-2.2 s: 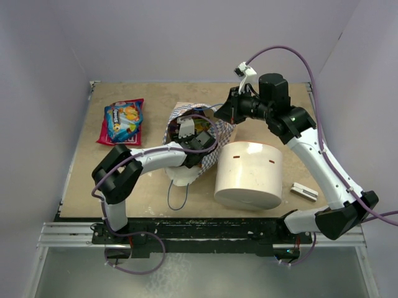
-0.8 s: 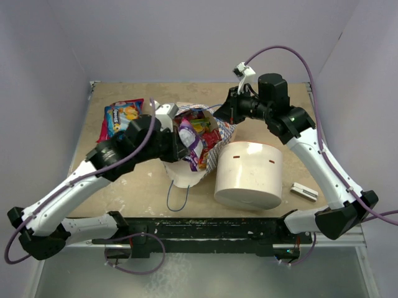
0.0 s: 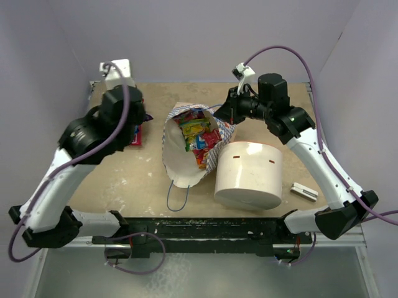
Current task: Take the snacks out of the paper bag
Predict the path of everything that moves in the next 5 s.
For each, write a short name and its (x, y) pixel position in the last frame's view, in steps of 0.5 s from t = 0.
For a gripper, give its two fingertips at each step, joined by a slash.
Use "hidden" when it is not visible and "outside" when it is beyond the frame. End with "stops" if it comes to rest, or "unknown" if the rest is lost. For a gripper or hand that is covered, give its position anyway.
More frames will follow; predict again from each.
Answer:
purple candy packet: (132, 109) (117, 110) (119, 113) (122, 116) stops
robot's left gripper: (135, 102)/(135, 102) (108, 111)/(109, 111) (115, 119)/(115, 119) (125, 118)/(126, 119) (130, 117)/(140, 119) (131, 118)/(147, 115) (169, 147)/(178, 147) (204, 164)/(206, 165) (206, 166)/(208, 167) (202, 165)/(212, 169) (201, 167)/(205, 169)

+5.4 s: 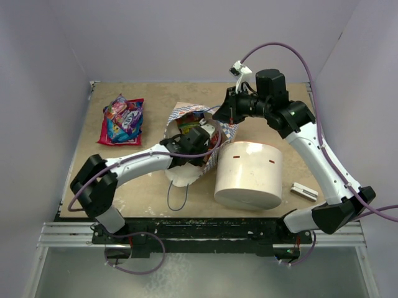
orange candy packet: (202, 151) (195, 143) (176, 116) (150, 108) (132, 131) (117, 152) (121, 158) (123, 163) stops
green and yellow candy packet: (195, 136) (195, 144) stops
robot's left gripper: (200, 159)/(200, 159) (185, 144)/(185, 144) (161, 114)/(161, 114) (140, 98)/(140, 98) (107, 136)/(107, 136) (107, 154)/(107, 154) (127, 168)/(134, 164) (137, 147)/(148, 139) (178, 150)/(192, 151) (189, 157)/(193, 158) (190, 162)/(192, 162)

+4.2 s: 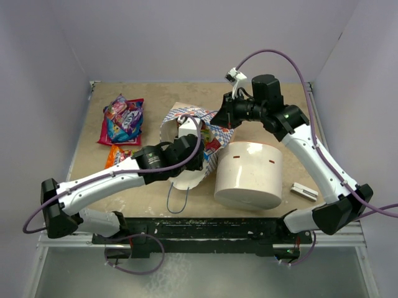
green and yellow candy packet: (195, 145) (195, 145) (195, 145) (195, 144) (196, 142) (197, 146) (195, 153) (188, 158) (172, 146) (149, 117) (124, 85)
robot's left gripper: (192, 156)/(202, 158) (191, 163)/(193, 163) (189, 159)/(196, 161) (181, 146)/(198, 148) (186, 141)/(201, 142) (195, 144)/(198, 144) (190, 155)/(193, 155) (187, 161)/(190, 161) (170, 163)/(173, 163) (134, 109)/(138, 108) (117, 79)/(121, 78)

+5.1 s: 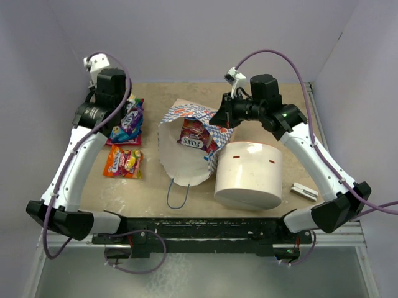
green and yellow candy packet: (118, 102) (123, 138) (126, 161) stops
robot's left gripper: (111, 97)/(115, 96) (113, 156)/(115, 154) (123, 161)/(125, 158) (112, 153)/(127, 136) (142, 150)/(154, 143) (184, 156)/(199, 158) (196, 157)/(203, 159) (188, 141)/(199, 144) (181, 130)/(199, 134) (186, 134)/(199, 136) (198, 141)/(198, 141)
robot's right gripper: (210, 122)/(210, 122) (209, 122)/(209, 122) (209, 123)/(209, 123) (210, 123)/(210, 123) (213, 112)/(213, 112) stops

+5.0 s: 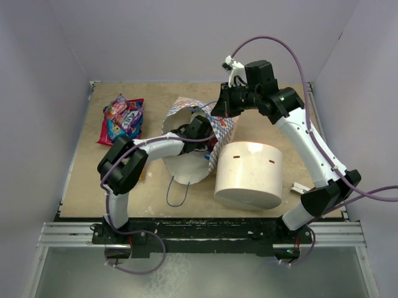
checkered paper bag: (195, 138) (189, 149) (190, 148) (190, 144) (188, 144) stops
green and yellow candy packet: (126, 163) (126, 163) (126, 163) (126, 163) (126, 163) (127, 164) (129, 166) (128, 172) (126, 180) stops
purple Fox's berries packet: (198, 134) (198, 150) (196, 156) (184, 140) (147, 116) (115, 135) (121, 158) (121, 163) (117, 170) stops
small red snack packet: (212, 144) (208, 158) (206, 161) hidden (202, 150) stops
small blue snack packet: (210, 154) (206, 168) (202, 168) hidden (201, 161) (201, 161) (201, 161) (201, 161) (201, 161) (201, 162) hidden
robot's left gripper: (198, 142)/(198, 142) (193, 152)/(193, 152) (190, 162)/(190, 162) (185, 150)/(185, 150) (134, 101)/(134, 101) (119, 142)/(119, 142) (123, 155)/(123, 155) (112, 169)/(129, 157) (128, 128)/(145, 116) (184, 134)/(195, 136) (204, 168)/(208, 170)
robot's right gripper: (211, 113)/(211, 113) (212, 115)/(212, 115) (218, 108)/(218, 108) (217, 108)/(217, 108) (217, 109)/(217, 109) (216, 112)/(216, 112) (216, 114)/(216, 114) (217, 115)/(217, 115) (216, 116)/(216, 116) (214, 117)/(214, 117) (216, 124)/(216, 124)

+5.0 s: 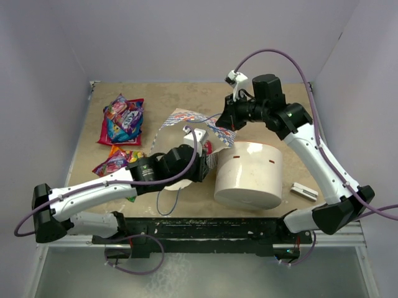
small red snack packet: (203, 150) (201, 147) (201, 145) (201, 144) hidden hidden hidden hidden (193, 169) (186, 140) hidden
robot's left gripper: (206, 168)/(210, 169) (188, 165)/(196, 168) (196, 172)/(197, 173) (194, 163)/(196, 164) (195, 146)/(205, 149) (195, 143)/(201, 144) (193, 143)/(197, 145) (194, 152)/(197, 153) (193, 177)/(195, 179) (183, 126)/(186, 127) (130, 93)/(133, 92)
robot's right gripper: (216, 123)/(216, 123) (213, 134)/(213, 134) (213, 132)/(213, 132) (212, 130)/(212, 130) (211, 130)/(211, 130) (210, 130)/(210, 130) (209, 128)/(209, 128) (208, 122)/(208, 122) stops

